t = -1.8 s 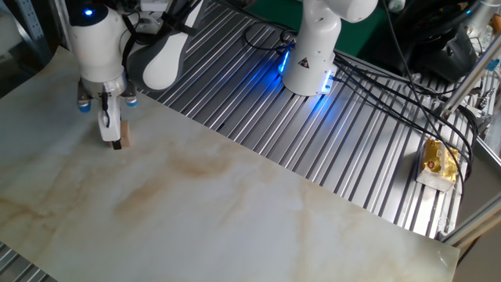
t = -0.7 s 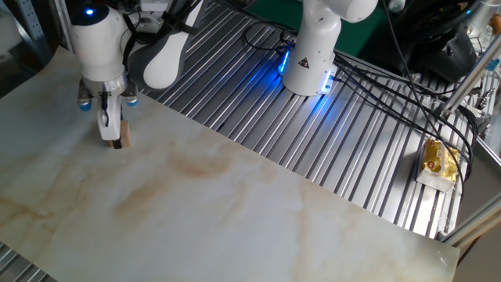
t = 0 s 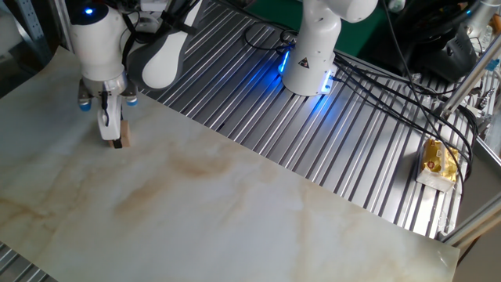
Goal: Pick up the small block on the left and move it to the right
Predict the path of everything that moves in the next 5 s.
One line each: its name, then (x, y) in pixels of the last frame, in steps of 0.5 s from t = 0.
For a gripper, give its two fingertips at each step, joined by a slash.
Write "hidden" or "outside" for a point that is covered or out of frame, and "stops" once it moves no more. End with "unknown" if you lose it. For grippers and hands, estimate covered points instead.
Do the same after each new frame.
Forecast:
small wooden block: (119, 134) (119, 134) (119, 134) (117, 129) (117, 124) (117, 121) (122, 122) (130, 123) stops
gripper: (119, 123)/(119, 147) (119, 123)/(119, 147) (119, 123)/(119, 147) (117, 123)/(118, 136) (117, 117)/(118, 131) (115, 113)/(119, 126) (116, 113)/(125, 125) (126, 116)/(135, 128) stops

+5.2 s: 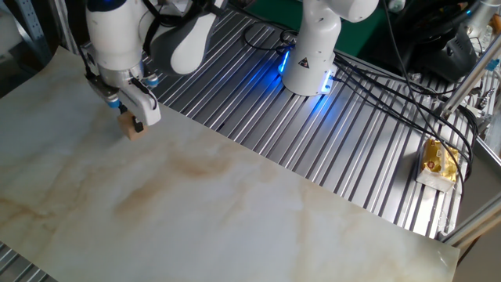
small wooden block: (132, 125) (131, 125) (130, 125) (130, 125) (130, 125) (130, 125) (130, 125) (132, 128) (135, 132) (144, 136) (155, 139)
gripper: (127, 119)/(138, 130) (125, 119)/(138, 129) (124, 120)/(139, 129) (123, 121)/(140, 128) (124, 123)/(141, 128) (124, 122)/(140, 128) (124, 121)/(140, 128) (128, 125)/(143, 133) (130, 128)/(145, 136) (138, 132)/(153, 140) (149, 135)/(163, 143)

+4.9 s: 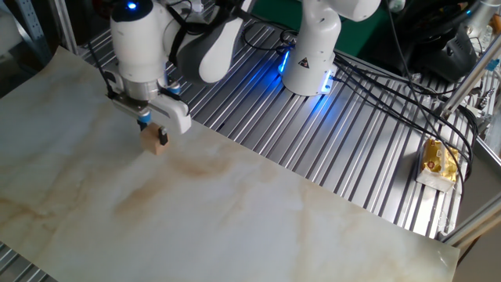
small wooden block: (153, 139) (162, 143) (175, 148) (186, 151) (202, 153) (212, 154) (218, 156) (227, 158) (240, 159) (244, 164) (243, 169)
gripper: (146, 134)/(161, 142) (156, 138)/(171, 146) (167, 143)/(183, 151) (182, 146)/(198, 154) (197, 148)/(213, 156) (206, 149)/(222, 157) (214, 152)/(229, 161) (220, 152)/(235, 161) (232, 152)/(247, 161) (240, 157)/(255, 167) (237, 162)/(251, 173)

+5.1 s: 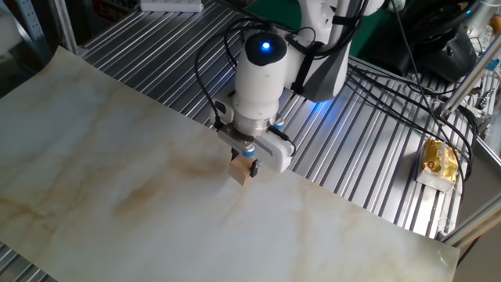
small wooden block: (243, 170) (243, 172) (245, 172) (246, 172) (246, 171) (246, 170) (246, 170) (251, 175) (258, 184) (265, 193) (265, 204)
gripper: (237, 163)/(251, 174) (237, 165)/(251, 177) (241, 165)/(255, 177) (240, 164)/(254, 176) (239, 166)/(255, 176) (238, 166)/(256, 174) (238, 166)/(256, 173) (244, 169)/(261, 177) (255, 178)/(271, 187) (259, 186)/(276, 196) (263, 193)/(280, 203)

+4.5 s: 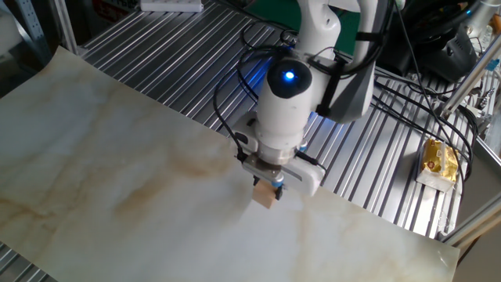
small wooden block: (265, 193) (265, 204) (264, 214) (264, 222) (265, 226) (276, 232) (278, 231) (280, 229) (284, 229) stops
gripper: (258, 185)/(275, 195) (263, 191)/(280, 201) (263, 201)/(280, 212) (258, 212)/(275, 223) (258, 218)/(275, 229) (267, 223)/(285, 234) (270, 222)/(288, 233) (272, 221)/(291, 232) (275, 221)/(293, 231) stops

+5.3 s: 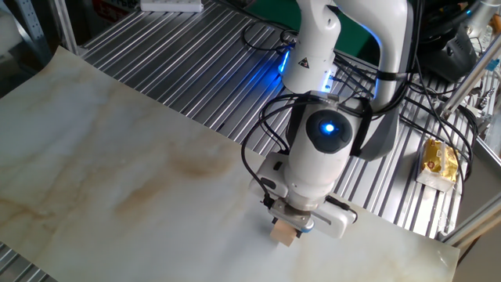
gripper: (278, 223)/(296, 233) (277, 227)/(294, 237) (276, 228)/(294, 238) (276, 228)/(294, 239) (276, 230)/(293, 240) (276, 230)/(294, 240) (277, 230)/(294, 241) (277, 230)/(294, 241) (277, 230)/(294, 241) (274, 224)/(305, 244) (277, 220)/(309, 241)

